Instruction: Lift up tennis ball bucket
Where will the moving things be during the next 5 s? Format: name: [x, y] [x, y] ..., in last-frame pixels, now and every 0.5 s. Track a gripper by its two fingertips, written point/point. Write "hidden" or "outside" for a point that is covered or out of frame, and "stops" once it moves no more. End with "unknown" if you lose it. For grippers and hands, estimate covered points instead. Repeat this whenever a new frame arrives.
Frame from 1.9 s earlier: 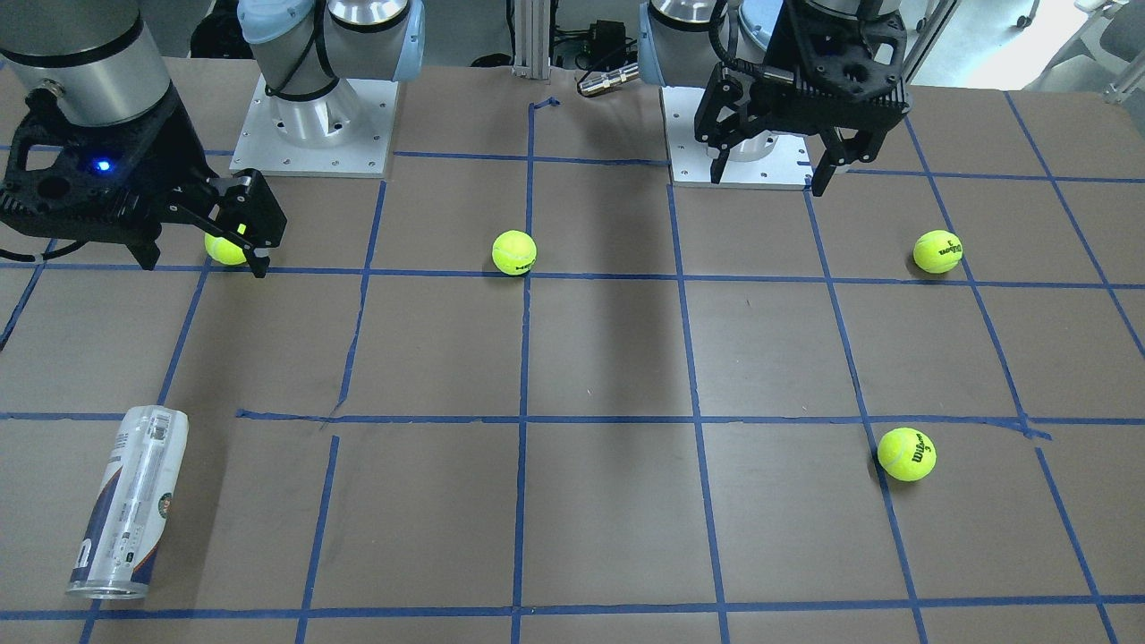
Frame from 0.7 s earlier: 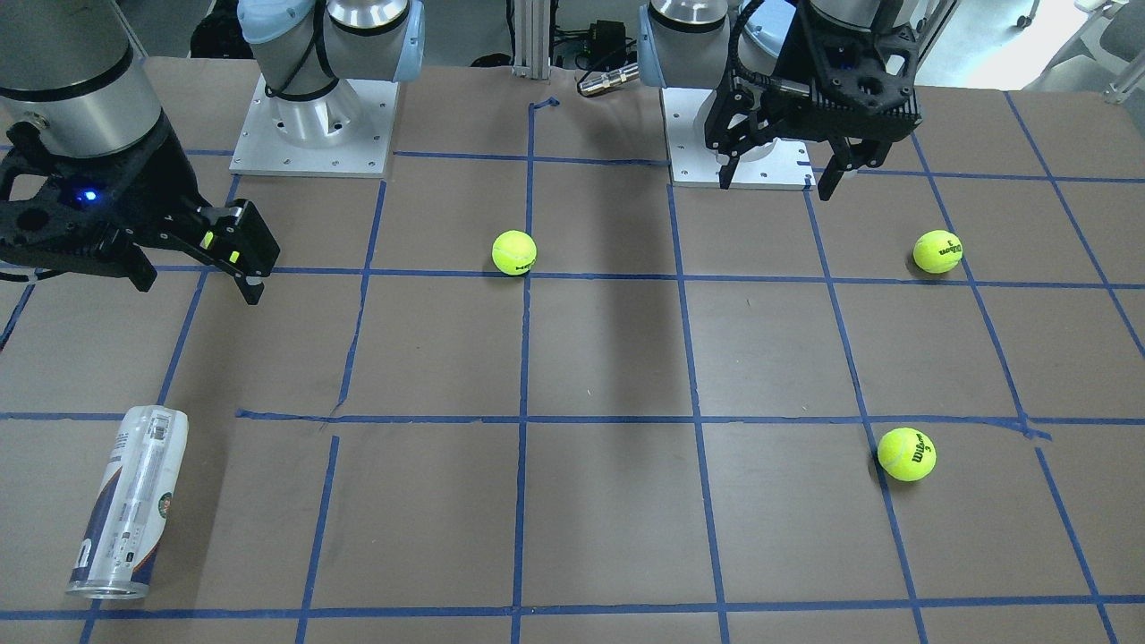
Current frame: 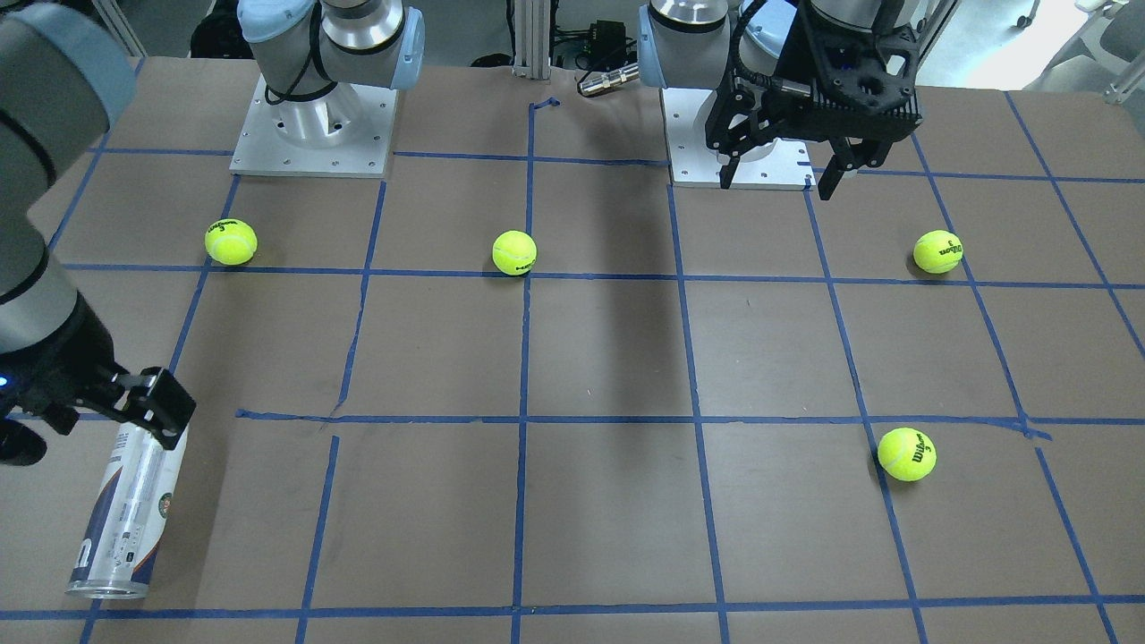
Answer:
clear tennis ball can with white label: [131, 501] [133, 501] [135, 501] [136, 500] [136, 500] [155, 489] [214, 460] [272, 430] [342, 401] [423, 380] [448, 395]
robot's right gripper: [153, 470]/[56, 458] [117, 566]/[25, 562] [147, 588]/[62, 589] [163, 579]/[82, 582] [155, 572]/[80, 575] [151, 571]/[85, 572] [149, 564]/[85, 563] [257, 507]/[200, 496] [350, 473]/[296, 456] [453, 439]/[395, 445] [512, 425]/[465, 461]

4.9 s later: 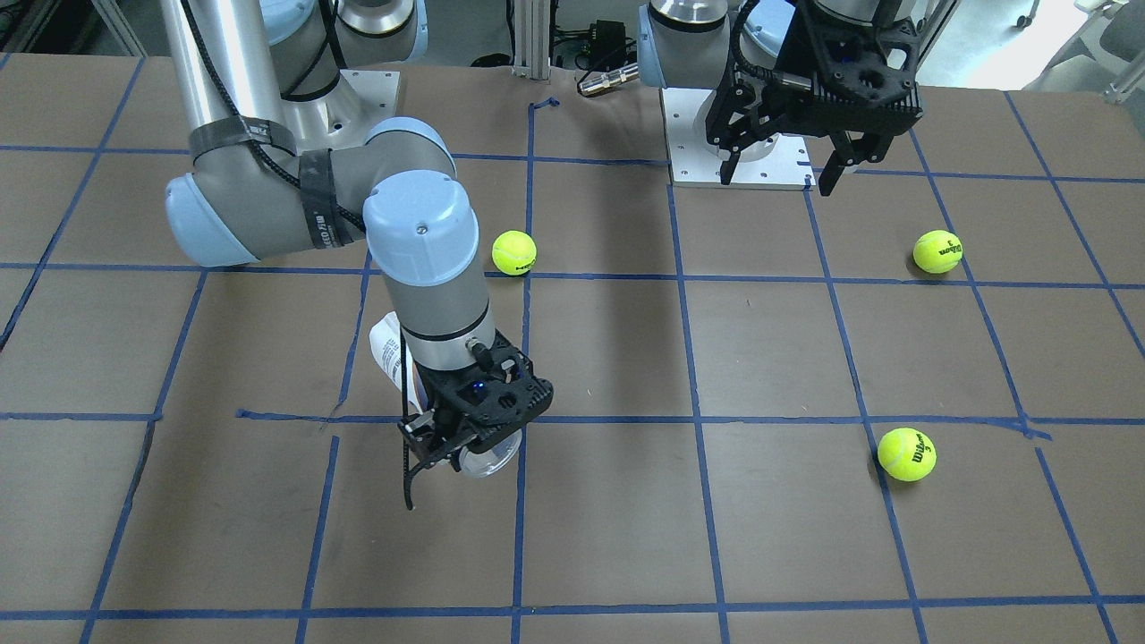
clear tennis ball can with white label: [444, 394] [484, 403] [514, 416] [534, 424] [545, 428] [550, 434] [552, 449] stops
robot's left gripper: [816, 191]/[725, 182] [817, 191]/[726, 181] [817, 190]/[727, 181] [818, 190]/[727, 181] [818, 190]/[728, 181] [818, 190]/[727, 181] [818, 190]/[728, 181] [812, 197]/[725, 188] [784, 289]/[705, 277] [717, 407]/[651, 389] [675, 448]/[625, 435]
robot's right gripper: [502, 428]/[451, 461] [573, 404]/[552, 451] [595, 394]/[597, 440] [597, 396]/[602, 442] [607, 388]/[611, 445] [623, 380]/[625, 439] [599, 395]/[588, 458] [518, 424]/[477, 492] [418, 433]/[340, 494] [311, 416]/[215, 458] [259, 348]/[161, 367]

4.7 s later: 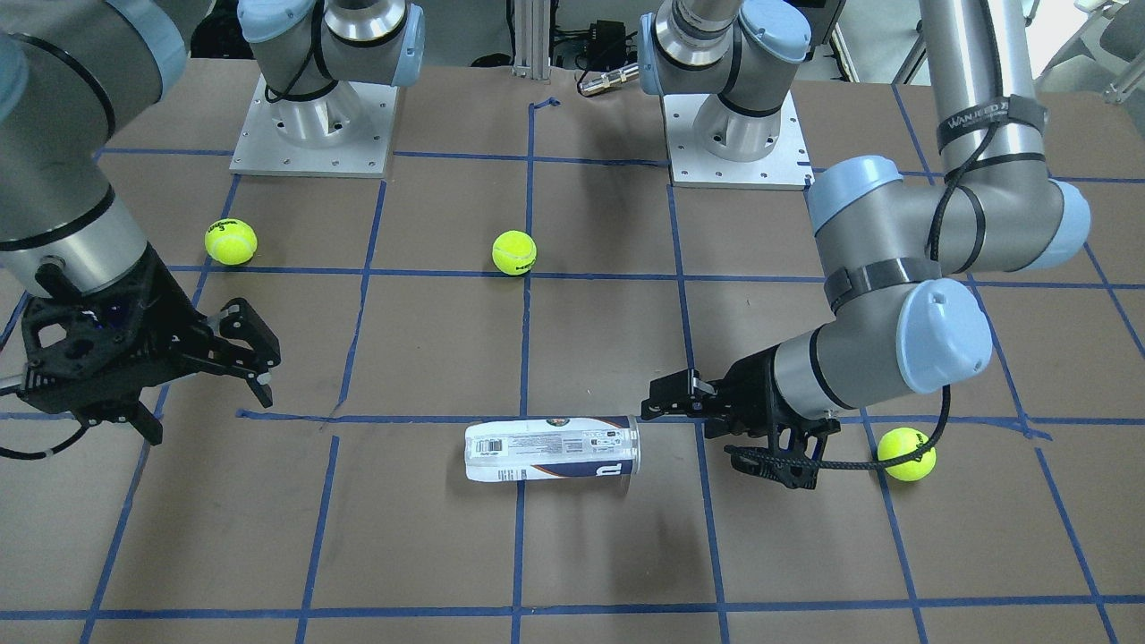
clear tennis ball can with white label: [551, 449] [551, 449] [551, 449] [551, 449] [542, 439] [561, 454] [598, 485] [616, 478] [621, 472] [625, 480] [629, 489]
robot's left gripper: [702, 427]/[643, 411] [655, 454]/[610, 443] [627, 447]/[591, 440] [617, 442]/[589, 436] [596, 430]/[595, 430] [565, 412]/[565, 412] [590, 450]/[590, 450] [603, 429]/[603, 429] [616, 436]/[616, 436] [610, 445]/[610, 445] [616, 443]/[581, 438]
robot's right gripper: [274, 403]/[174, 438] [270, 330]/[172, 345] [333, 246]/[228, 252] [319, 214]/[212, 210] [266, 224]/[159, 213] [249, 229]/[140, 215] [248, 230]/[139, 216] [249, 230]/[141, 215] [252, 231]/[144, 216] stops

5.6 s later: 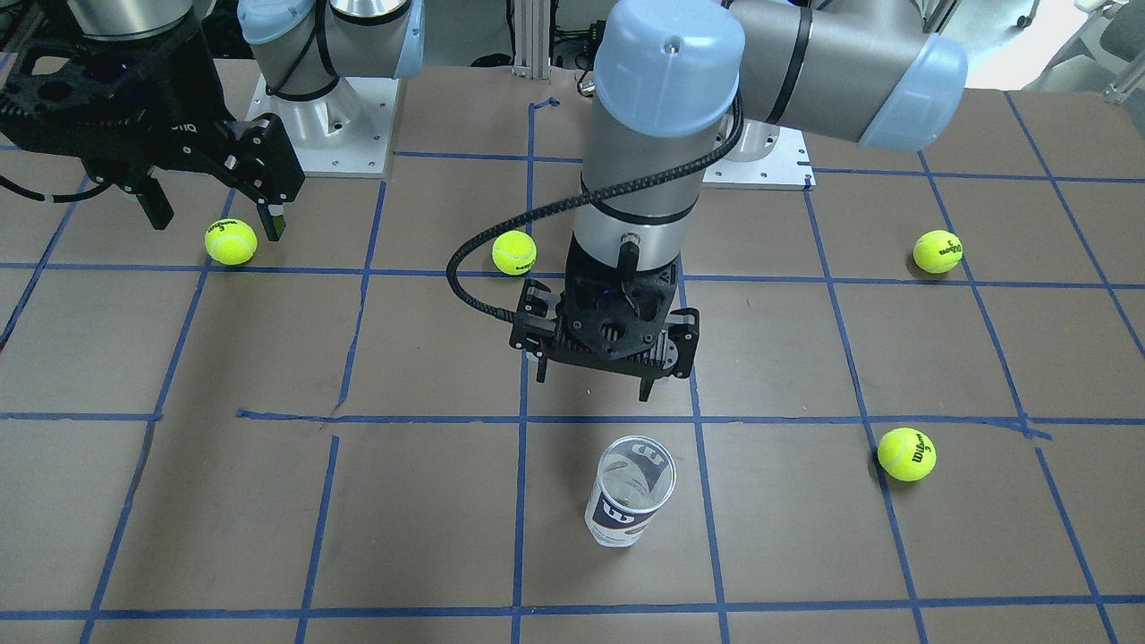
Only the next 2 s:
robot's left gripper: [637, 390]/[543, 374] [692, 273]/[599, 260] [805, 206]/[714, 196] [817, 198]/[726, 189] [816, 199]/[725, 189]
robot's right gripper: [275, 234]/[171, 224] [278, 236]/[176, 226] [280, 235]/[178, 225] [284, 232]/[184, 221] [305, 227]/[209, 219]

